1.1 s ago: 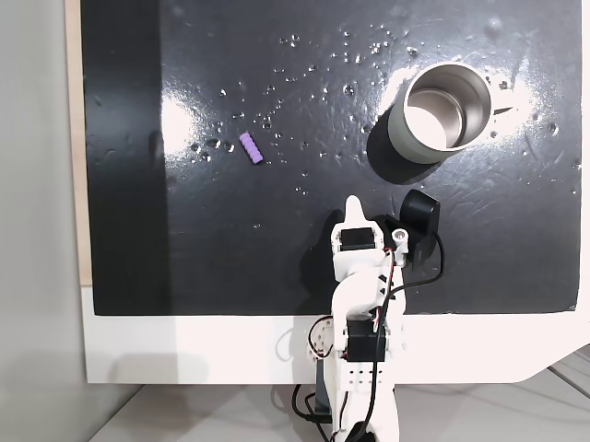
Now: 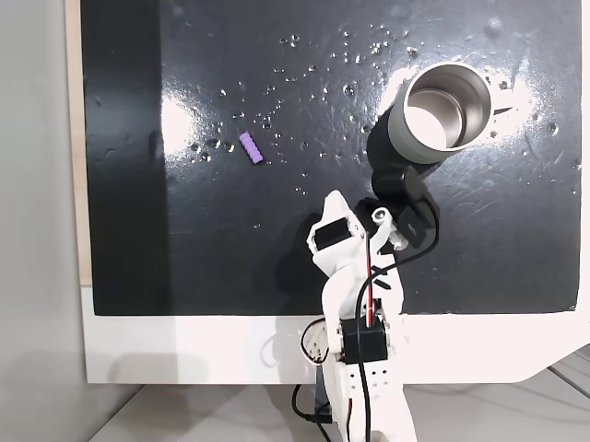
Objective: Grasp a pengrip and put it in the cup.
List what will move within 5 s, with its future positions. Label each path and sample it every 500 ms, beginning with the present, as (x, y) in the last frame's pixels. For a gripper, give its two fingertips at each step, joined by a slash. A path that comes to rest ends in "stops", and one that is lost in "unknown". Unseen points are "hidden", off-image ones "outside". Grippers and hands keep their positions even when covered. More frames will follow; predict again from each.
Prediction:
gripper: (342, 191)/(342, 191) (331, 146)/(331, 146) (288, 108)/(288, 108) (259, 122)/(245, 125) (254, 135)/(227, 142) (258, 134)/(231, 141) (256, 148)/(231, 156) (254, 150)/(252, 151) (259, 157)/(257, 157) (349, 166)/(347, 165) (403, 138)/(402, 137)

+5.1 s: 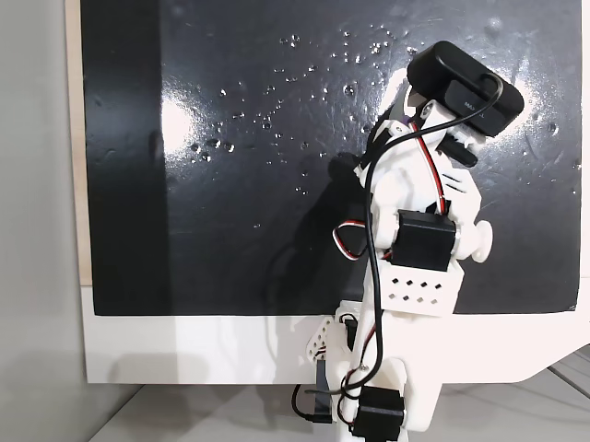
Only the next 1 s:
gripper: (405, 132)/(403, 131) (456, 108)/(455, 107) (466, 93)/(455, 84)

